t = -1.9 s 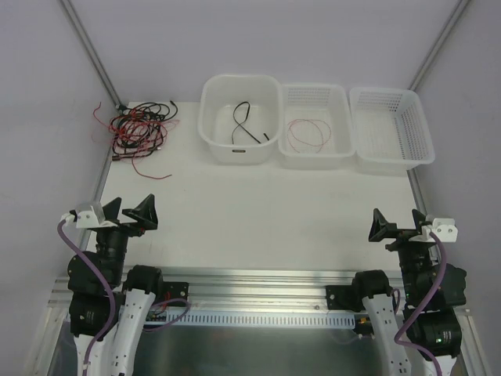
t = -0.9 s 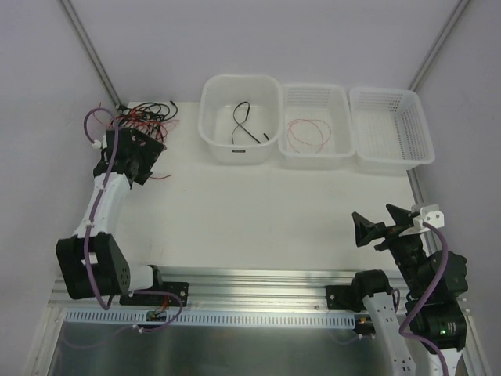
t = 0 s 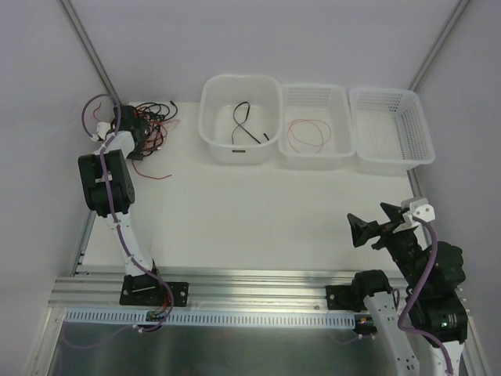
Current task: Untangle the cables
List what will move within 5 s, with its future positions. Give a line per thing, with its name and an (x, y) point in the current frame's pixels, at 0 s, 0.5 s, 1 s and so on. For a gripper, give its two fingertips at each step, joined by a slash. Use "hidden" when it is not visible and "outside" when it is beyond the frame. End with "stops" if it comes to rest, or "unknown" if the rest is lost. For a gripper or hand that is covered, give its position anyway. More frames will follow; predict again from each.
tangle of black and pink cables: (142, 130) (146, 125) (156, 141) (195, 182) (241, 215) (270, 209) stops
kinked red wire: (128, 128) (134, 122) (146, 137) (184, 171) (237, 199) (278, 196) (275, 197) (274, 197) (275, 198) (277, 199) (293, 199)
smooth red wire: (144, 149) (146, 144) (145, 159) (173, 193) (218, 216) (241, 217) stops
short black cable: (155, 115) (158, 114) (174, 136) (220, 186) (263, 237) (286, 243) stops
robot's left gripper: (141, 153)/(145, 129) (143, 143)/(143, 142) (140, 157)/(140, 156) (173, 196)/(174, 195) (216, 221)/(217, 221) (249, 196)/(252, 196) (221, 201)/(245, 201) (228, 211)/(252, 214) (234, 214)/(256, 215) (238, 216)/(246, 216) (238, 217)/(241, 217)
robot's right gripper: (350, 213)/(381, 203) (346, 210)/(377, 200) (348, 217)/(379, 206) (348, 219)/(379, 206) (331, 214)/(357, 205) (299, 225)/(323, 215) (295, 216)/(317, 209) (288, 214)/(299, 210) (284, 215)/(291, 210) (289, 210)/(289, 210) (316, 181)/(316, 181)

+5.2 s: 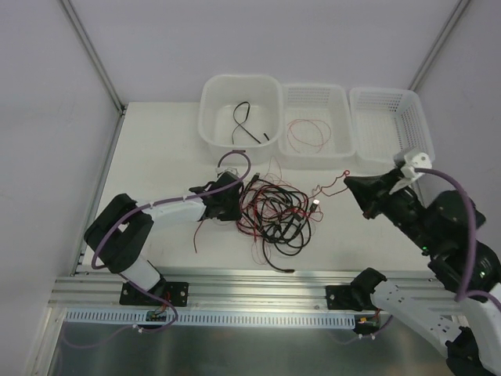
kinked red wire: (304, 200) (325, 203) (323, 200) (321, 197) (319, 196) (319, 201) (312, 199) (303, 198) (305, 203) stops
robot's left gripper: (237, 217)/(239, 217) (223, 213)/(237, 213) (243, 198)/(261, 214) (281, 206)/(289, 232) (297, 209)/(302, 224) (303, 202)/(303, 203) (303, 141)/(304, 141) (300, 173)/(301, 173) (307, 171)/(308, 172) (296, 168)/(296, 169) (304, 170)/(304, 171)
robot's right gripper: (347, 177)/(347, 177) (365, 179)/(365, 179) (326, 183)/(326, 183) (352, 164)/(352, 164) (350, 167)/(350, 167) (349, 180)/(349, 180) (329, 204)/(329, 204) (308, 198)/(309, 198) (293, 201)/(307, 190) (308, 206)/(328, 193) (288, 202)/(305, 188)

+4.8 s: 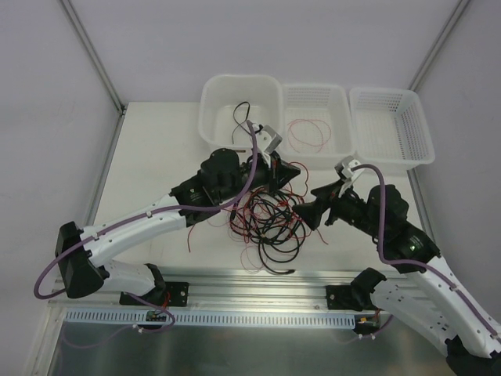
kinked red wire: (305, 203) (311, 200) (320, 198) (354, 191) (393, 131) (410, 102) (418, 86) (393, 116) (383, 131) stops
robot's left gripper: (300, 170)/(301, 170) (308, 164)/(308, 164) (285, 162)/(307, 176) (221, 162)/(246, 171) (197, 197)/(222, 206) (193, 197)/(219, 206) (195, 200)/(220, 209) (196, 202)/(221, 211) (196, 201)/(221, 210) (195, 199)/(220, 207) (199, 202)/(224, 210)
robot's right gripper: (293, 206)/(311, 191) (290, 191)/(294, 188) (307, 186)/(307, 186) (355, 162)/(355, 162) (413, 87)/(413, 87) (465, 28)/(465, 28) (435, 50)/(435, 50) (390, 105)/(393, 106) (379, 117)/(397, 128) (337, 131)/(362, 135) (298, 201)/(312, 198)

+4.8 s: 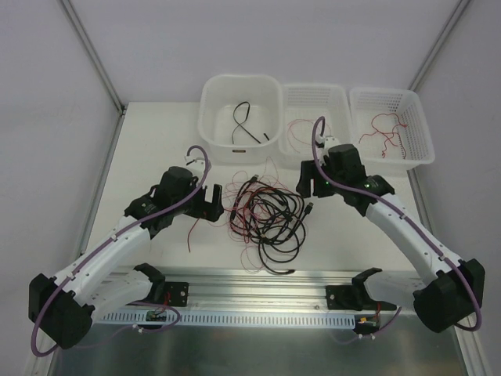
smooth red wire: (236, 214) (236, 214) (236, 214) (236, 214) (236, 214) (236, 214) (236, 214) (236, 214) (236, 214) (247, 195) (256, 192)
robot's left gripper: (198, 201)/(223, 209) (208, 202)/(229, 209) (242, 191)/(257, 197) (252, 197)/(256, 198) (252, 201)/(259, 203) (251, 193)/(259, 197) (250, 199)/(257, 203) (248, 198)/(254, 201) (253, 197)/(254, 197) (257, 155)/(257, 156) (255, 159)/(255, 159)
robot's right gripper: (298, 188)/(318, 185) (285, 205)/(298, 200) (293, 210)/(311, 203) (304, 210)/(328, 203) (305, 212)/(329, 205) (305, 212)/(329, 205) (306, 213)/(330, 206) (305, 214)/(329, 206) (303, 216)/(327, 208) (296, 211)/(318, 205) (283, 198)/(304, 192)

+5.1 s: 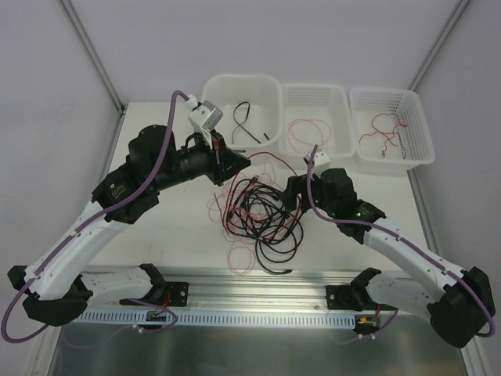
smooth red wire: (258, 193) (252, 191) (250, 193) (271, 188) (329, 169) (386, 139) (406, 110) (403, 82) (386, 127) (384, 135) (385, 136)
robot's left gripper: (251, 160)/(251, 160) (257, 157)/(258, 157) (263, 151)/(264, 151) (233, 153)/(259, 160) (196, 162)/(226, 170) (189, 189)/(217, 198) (190, 189)/(217, 199) stops
robot's right gripper: (280, 195)/(301, 188) (262, 210)/(276, 193) (229, 218)/(237, 203) (248, 201)/(248, 201) (332, 135)/(332, 135) (406, 71)/(407, 71) (426, 37)/(427, 37) (421, 41)/(421, 41) (380, 109)/(380, 109) (375, 116)/(387, 129) (385, 84)/(405, 100)

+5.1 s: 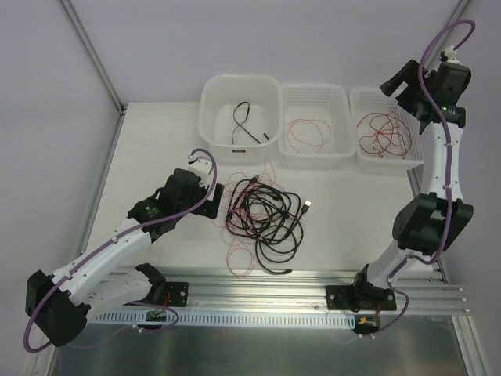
tangle of black and pink cables: (260, 215) (260, 215) (260, 215) (260, 215) (260, 215) (258, 215) (254, 212) (234, 205) stops
short black cable: (278, 245) (278, 245) (278, 245) (278, 245) (278, 245) (286, 245) (311, 228) (355, 214) (322, 208) (293, 199) (287, 195)
robot's left gripper: (192, 192)/(219, 202) (204, 199)/(229, 210) (217, 213)/(241, 219) (221, 215)/(245, 217) (223, 219)/(245, 220) (226, 220)/(241, 221) (222, 220)/(224, 220) (196, 210)/(208, 209) (209, 193)/(232, 195) (253, 196)/(272, 200) (278, 196)/(278, 196)
robot's right gripper: (382, 87)/(403, 102) (304, 174)/(328, 175) (281, 231)/(296, 225) (275, 217)/(288, 216) (270, 211)/(280, 212) (279, 213)/(279, 213) (333, 183)/(333, 183) (364, 185)/(364, 185) (323, 181)/(323, 181) (294, 174)/(294, 174) (288, 173)/(288, 173)

